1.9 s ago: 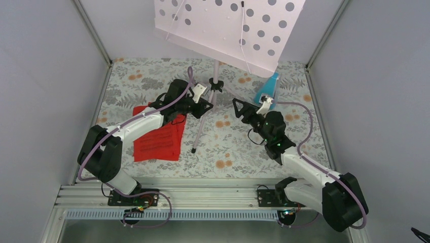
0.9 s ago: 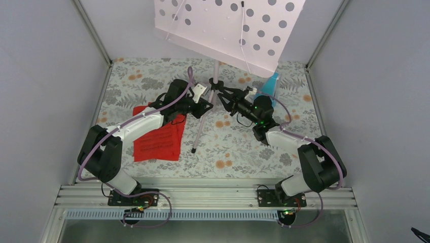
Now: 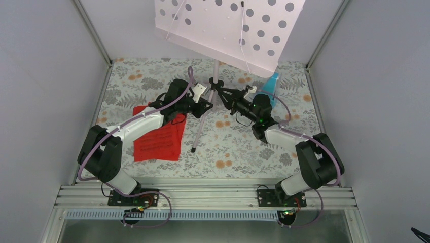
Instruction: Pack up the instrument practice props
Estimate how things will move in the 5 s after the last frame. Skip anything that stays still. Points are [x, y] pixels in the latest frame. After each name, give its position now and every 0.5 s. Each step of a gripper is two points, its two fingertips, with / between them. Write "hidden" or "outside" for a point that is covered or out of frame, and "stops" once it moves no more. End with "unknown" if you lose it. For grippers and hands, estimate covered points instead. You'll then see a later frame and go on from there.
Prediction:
pink perforated music stand: [225, 52] [225, 52] [225, 52] [225, 52] [225, 52] [225, 53] [228, 57] [232, 62] [233, 68] [233, 72] [235, 76]
robot's left gripper: [210, 104]/[212, 105] [210, 104]/[212, 105] [210, 104]/[212, 105] [210, 104]/[212, 105] [210, 104]/[212, 105] [210, 104]/[212, 105] [212, 105]/[213, 106] [213, 108]/[214, 109] [213, 112]/[214, 113] [213, 114]/[214, 116] [215, 118]/[216, 120]
robot's right gripper: [220, 89]/[219, 92] [226, 85]/[226, 87] [228, 84]/[234, 86] [226, 77]/[233, 71] [215, 67]/[219, 58] [214, 56]/[215, 53] [217, 60]/[218, 57] [218, 67]/[219, 64] [217, 74]/[219, 71] [216, 80]/[218, 77] [218, 87]/[220, 84]

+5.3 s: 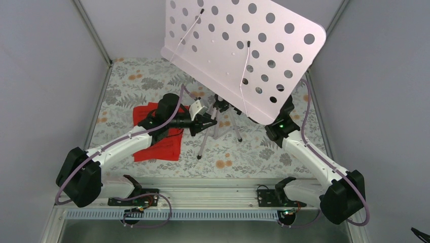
pink perforated music stand: [236, 78] [238, 77] [238, 76] [241, 75] [244, 74] [248, 76] [250, 81] [254, 81] [260, 79] [264, 78] [258, 78]
robot's left gripper: [216, 119]/[216, 121] [217, 119]/[217, 121] [217, 118]/[218, 120] [217, 118]/[218, 120] [224, 117]/[225, 119] [229, 119]/[233, 126] [221, 110]/[233, 129] [233, 106]/[246, 124] [237, 111]/[245, 119] [239, 113]/[246, 121] [229, 117]/[238, 124]
robot's right gripper: [219, 89]/[221, 85] [217, 88]/[223, 78] [217, 79]/[220, 74] [216, 80]/[218, 77] [218, 79]/[221, 76] [225, 87]/[227, 83] [225, 90]/[227, 87] [227, 90]/[229, 87] [232, 89]/[234, 86] [235, 88]/[238, 86] [231, 85]/[234, 83]

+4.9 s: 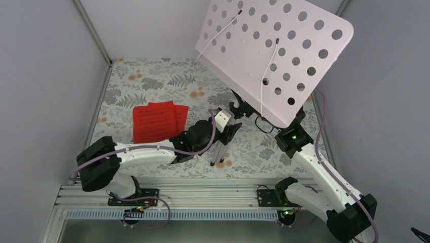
pink perforated music stand: [264, 77] [243, 80] [225, 84] [202, 85] [187, 89] [178, 95] [182, 93] [186, 96] stops
robot's left gripper: [233, 116]/[241, 123] [218, 126]/[227, 131] [211, 135]/[221, 138] [198, 132]/[208, 131] [191, 134]/[201, 132] [188, 137]/[197, 133] [198, 129]/[207, 124] [198, 121]/[209, 115] [198, 104]/[217, 98] [121, 99]/[139, 88] [117, 117]/[137, 110]
robot's right gripper: [234, 87]/[236, 85] [221, 89]/[223, 89] [215, 99]/[220, 99] [227, 101]/[238, 104] [238, 100]/[250, 105] [251, 94]/[265, 98] [251, 100]/[267, 103] [253, 101]/[269, 104] [256, 94]/[278, 96] [288, 93]/[307, 102] [275, 106]/[295, 109]

